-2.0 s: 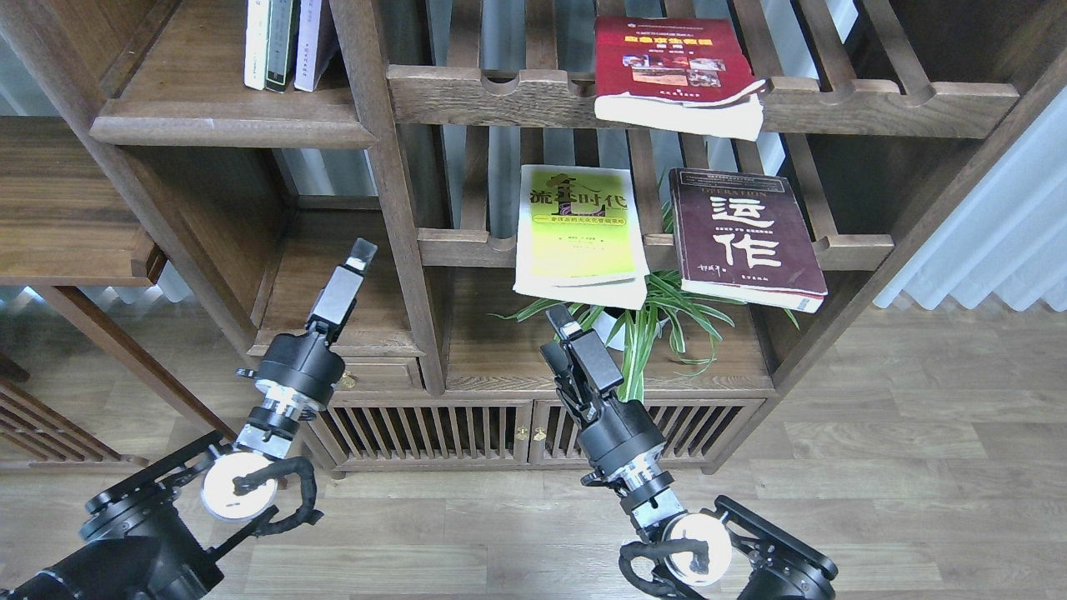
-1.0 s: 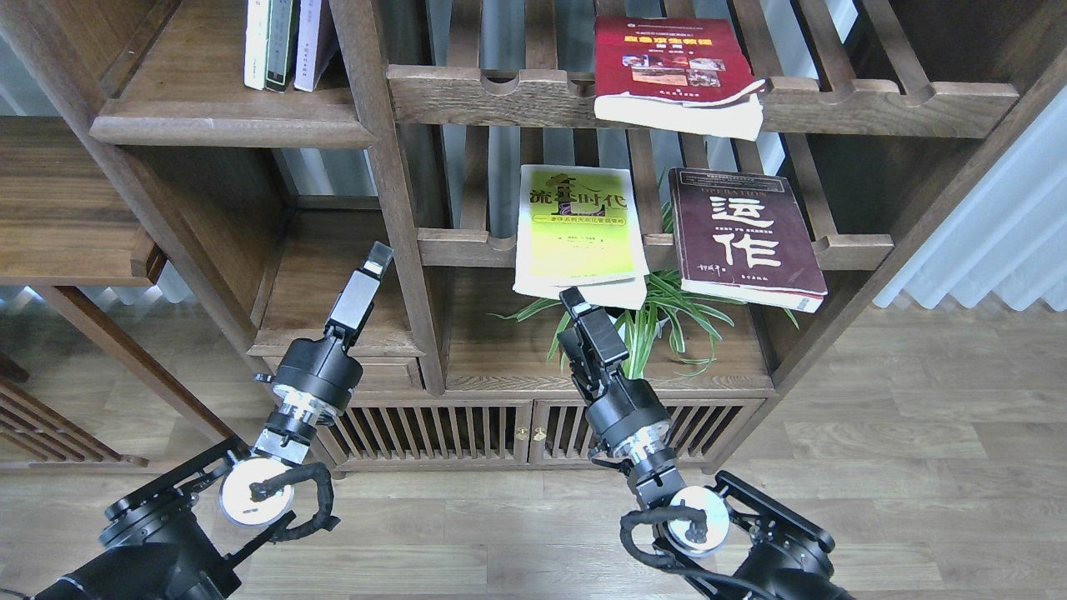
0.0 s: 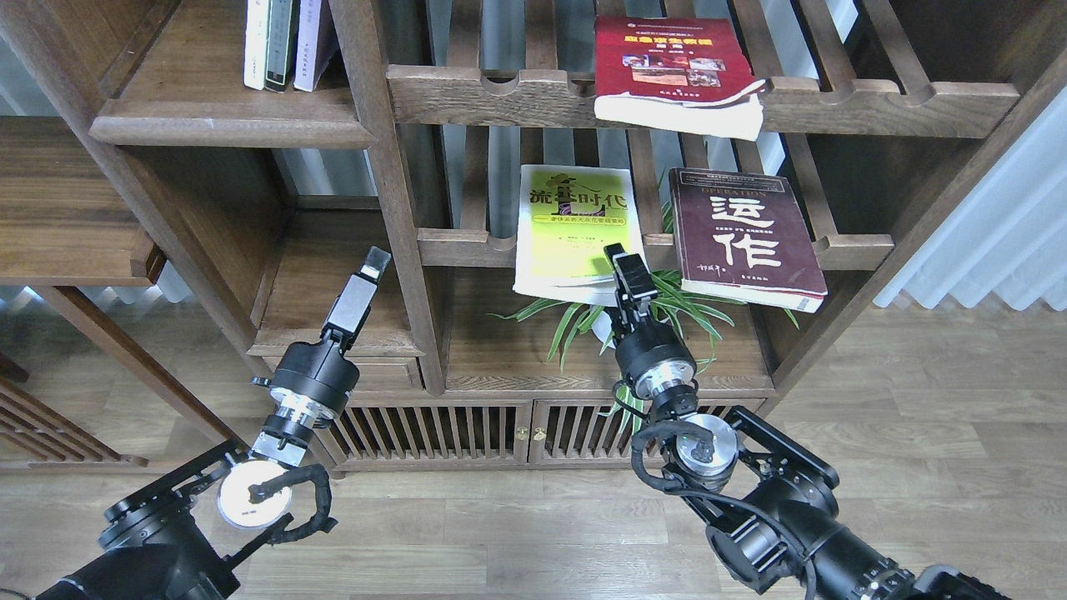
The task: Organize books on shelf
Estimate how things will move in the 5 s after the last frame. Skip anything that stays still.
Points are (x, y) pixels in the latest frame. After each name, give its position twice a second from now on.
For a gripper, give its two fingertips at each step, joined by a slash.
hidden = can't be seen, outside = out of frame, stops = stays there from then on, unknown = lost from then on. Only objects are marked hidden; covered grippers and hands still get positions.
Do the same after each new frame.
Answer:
yellow-green book: (580, 235) (580, 235) (580, 235) (579, 234) (579, 232) (572, 222) (534, 236) (514, 279) (485, 322) (460, 342) (450, 357)
robot's left gripper: (348, 252)/(416, 288) (348, 253)/(416, 290) (347, 256)/(415, 292) (346, 259)/(414, 295) (350, 263)/(417, 299) (355, 275)/(420, 309) (384, 293)/(447, 324) (372, 290)/(434, 326) (363, 303)/(423, 343) (379, 324)/(436, 367) (384, 326)/(436, 365)
robot's right gripper: (644, 269)/(581, 286) (627, 269)/(566, 292) (627, 261)/(577, 279) (623, 266)/(589, 278) (612, 261)/(609, 262) (605, 240)/(602, 241) (572, 270)/(569, 271) (575, 301)/(571, 303) (532, 345)/(528, 347) (509, 359)/(504, 362) (499, 366)/(493, 370)

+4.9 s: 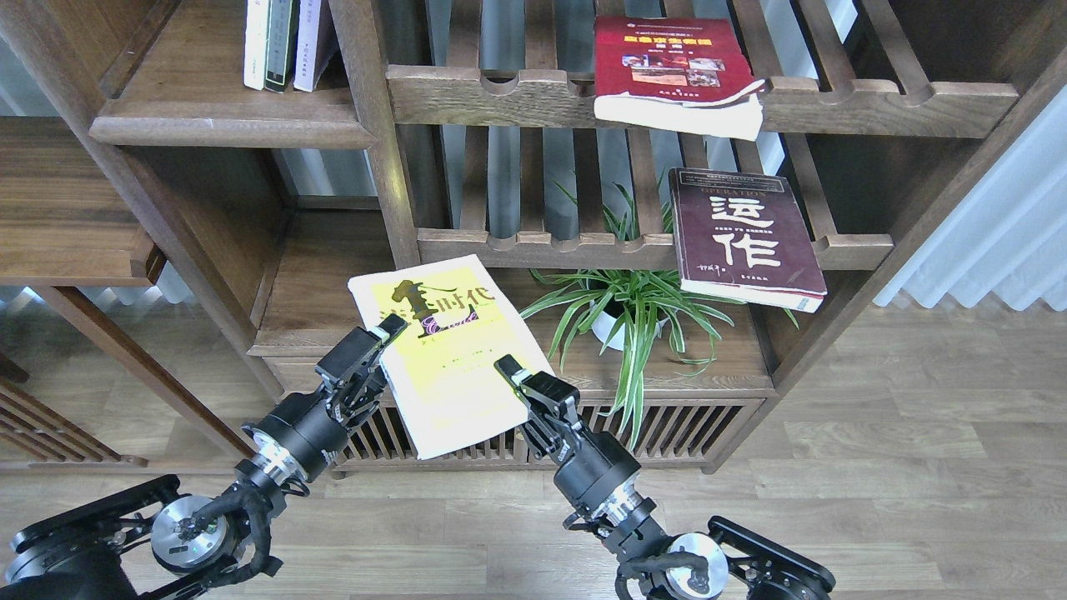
yellow-green book: (452, 355) (435, 372) (440, 373) (438, 369) (437, 370) (438, 371) (438, 373) (438, 372) (435, 359) (449, 325) (431, 260)
robot's left gripper: (384, 326)/(436, 365) (393, 333)/(441, 371) (419, 346)/(444, 368) (428, 354)/(434, 358) (428, 355)/(432, 358) (427, 358)/(430, 360) (428, 359)/(431, 362) (431, 362)/(433, 364) (432, 353)/(432, 353) (433, 306)/(433, 306) (431, 257)/(431, 257)
robot's right gripper: (500, 365)/(495, 369) (487, 379)/(481, 384) (487, 379)/(481, 384) (489, 379)/(482, 384) (504, 370)/(469, 395) (499, 375)/(479, 389) (495, 377)/(479, 388) (524, 358)/(472, 390) (596, 345)/(542, 368) (609, 350)/(556, 371) (622, 354)/(569, 376)

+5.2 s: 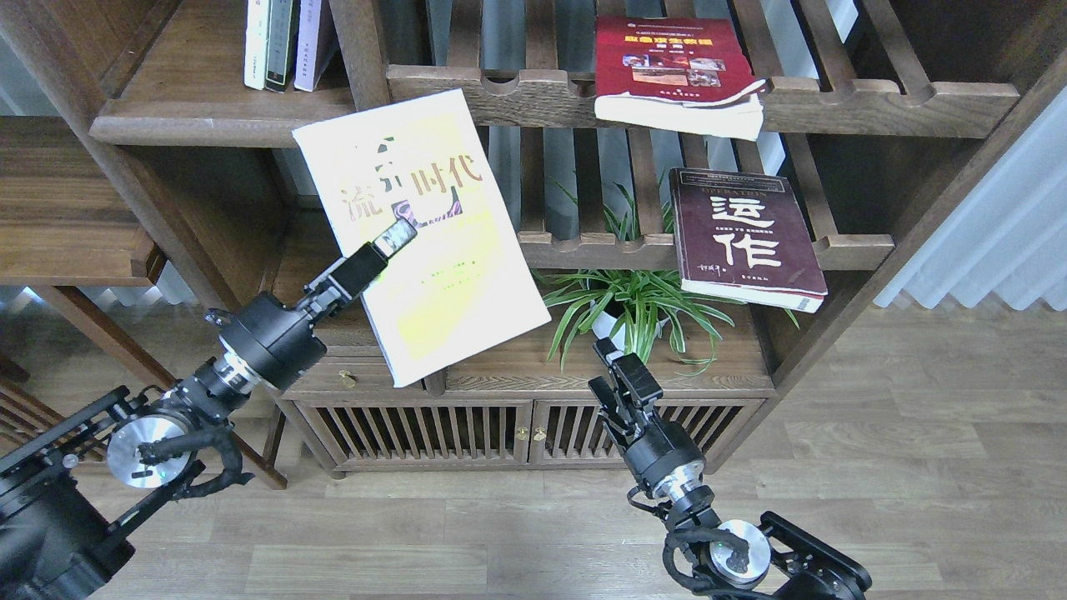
yellow-green book: (420, 237) (414, 89) (339, 40) (231, 5) hidden (47, 7) (114, 10) (126, 10) (169, 7) (178, 10) (202, 20)
robot's left gripper: (416, 217)/(416, 217) (391, 52)/(391, 52) outside outside outside outside outside outside outside outside outside
robot's right gripper: (625, 355)/(572, 378) (631, 366)/(578, 389) (634, 374)/(581, 398) (632, 375)/(580, 399) (626, 378)/(573, 404) (614, 379)/(562, 407) (598, 390)/(546, 422) (586, 405)/(535, 441) (579, 416)/(529, 454) (573, 413)/(522, 452) (567, 407)/(515, 446)

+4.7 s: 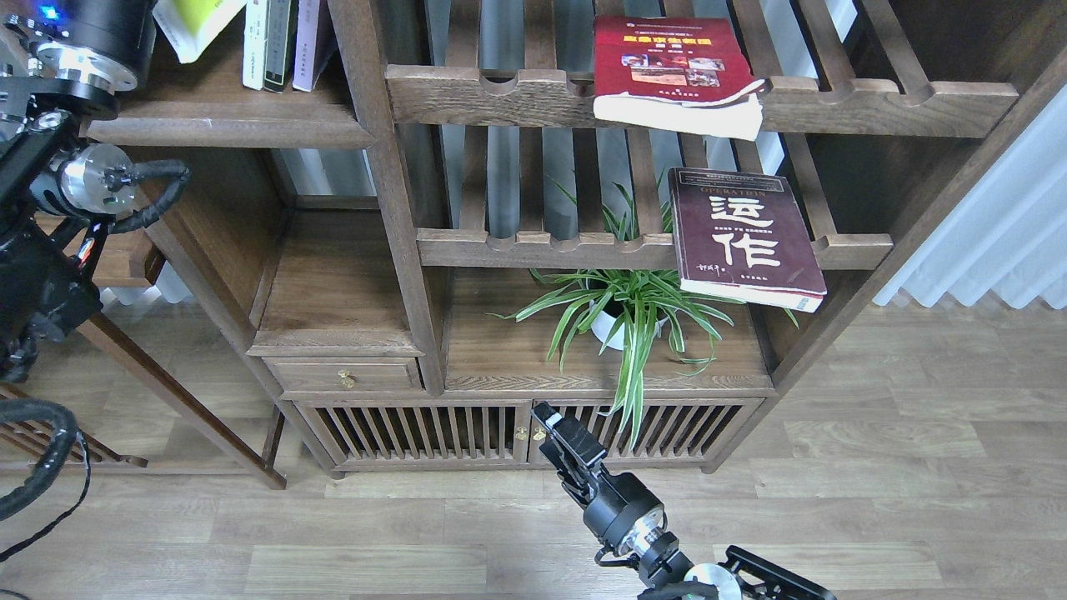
yellow-green book: (195, 15) (205, 22) (214, 28) (211, 32) (206, 34) (203, 36) hidden (202, 40) stops
robot's left gripper: outside outside outside outside outside outside outside outside (495, 166)/(567, 238) (504, 253)/(565, 322) (499, 267)/(560, 334)
robot's right gripper: (569, 410)/(517, 449) (566, 405)/(514, 445) (567, 397)/(514, 436) (570, 378)/(514, 414) (590, 335)/(530, 363) (622, 314)/(561, 332) (655, 301)/(592, 313) (691, 295)/(627, 302) (739, 293)/(676, 291) (755, 282)/(691, 278) (765, 275)/(705, 270)

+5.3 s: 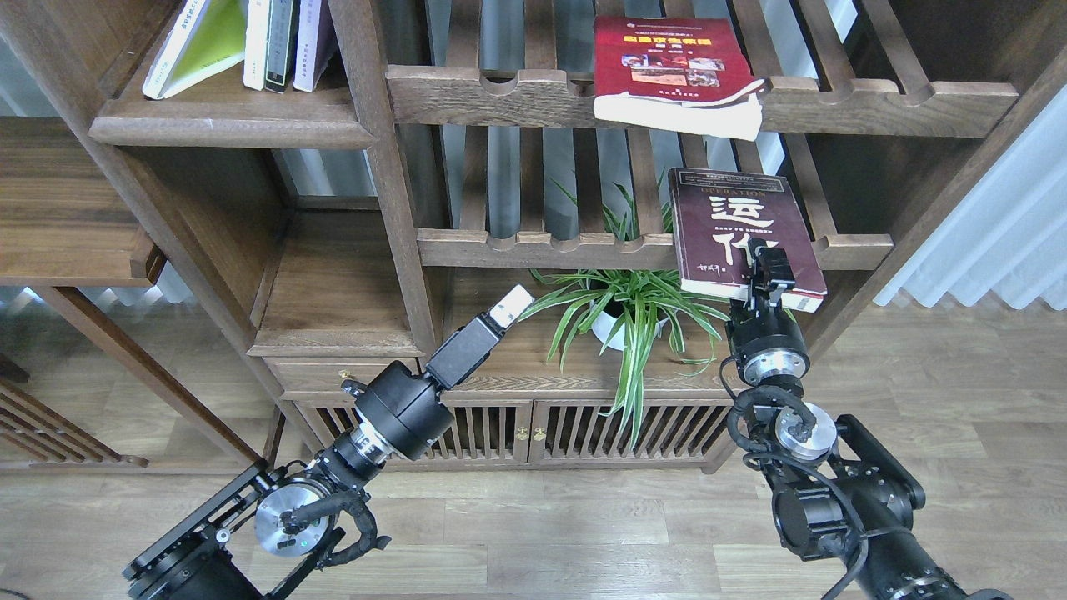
maroon book with white characters: (747, 238) (745, 237) (748, 244) (674, 278) (602, 315) (555, 337) (526, 351) (520, 353) (517, 346) (512, 335) (515, 332)
robot's left gripper: (498, 268)/(559, 335) (498, 279)/(556, 346) (480, 280)/(541, 335) (461, 295)/(521, 344) (479, 307)/(535, 360) (469, 309)/(525, 361) (464, 316)/(516, 366) (487, 325)/(514, 351) (507, 325)/(514, 332) (507, 322)/(512, 326) (515, 327)/(520, 332)
robot's right gripper: (764, 269)/(723, 267) (757, 259)/(750, 258) (754, 278)/(751, 277) (676, 306)/(673, 306) (628, 335)/(625, 335) (588, 352)/(585, 353) (554, 367)/(551, 368) (552, 369)/(549, 371) (542, 369)/(539, 370) (537, 364)/(533, 366) (554, 353)/(525, 366)

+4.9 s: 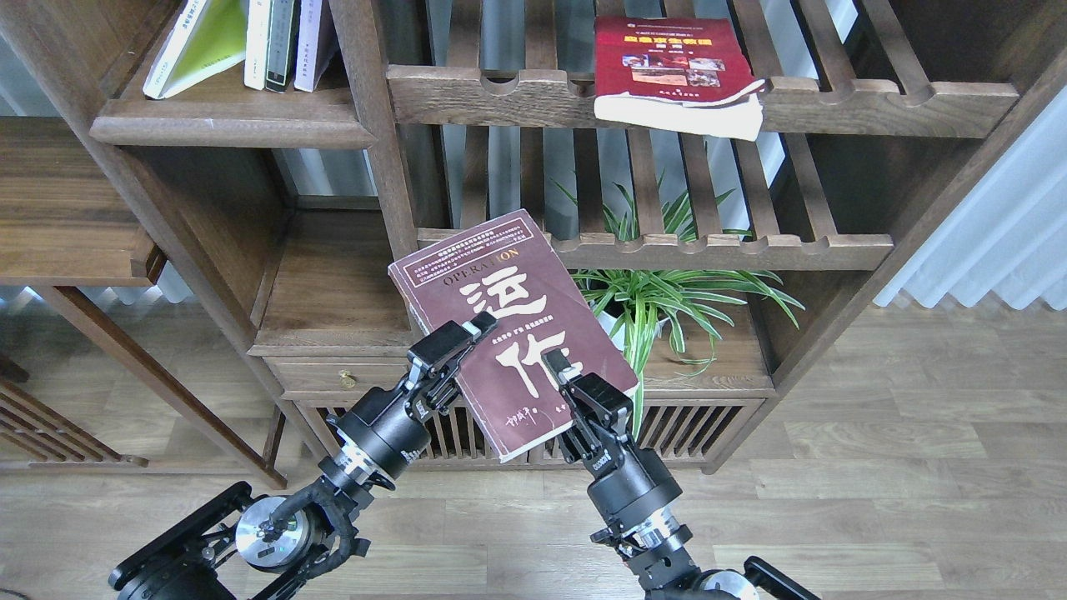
maroon book with white characters: (514, 333) (519, 329) (532, 335) (575, 319) (647, 287) (701, 215) (755, 142) (689, 44) (595, 3) hidden hidden
robot's left gripper: (508, 322)/(513, 327) (511, 326)/(516, 330) (520, 333)/(524, 337) (562, 336)/(564, 339) (634, 326)/(636, 329) (678, 297)/(679, 300) (733, 136)/(734, 139) outside outside outside outside
robot's right gripper: (546, 359)/(531, 367) (568, 350)/(522, 371) (643, 337)/(586, 349) (717, 343)/(656, 343) (720, 336)/(659, 337) (725, 341)/(665, 342) (726, 346)/(665, 347) (728, 348)/(668, 349) (722, 335)/(662, 337) (709, 319)/(648, 323) (710, 318)/(649, 322)

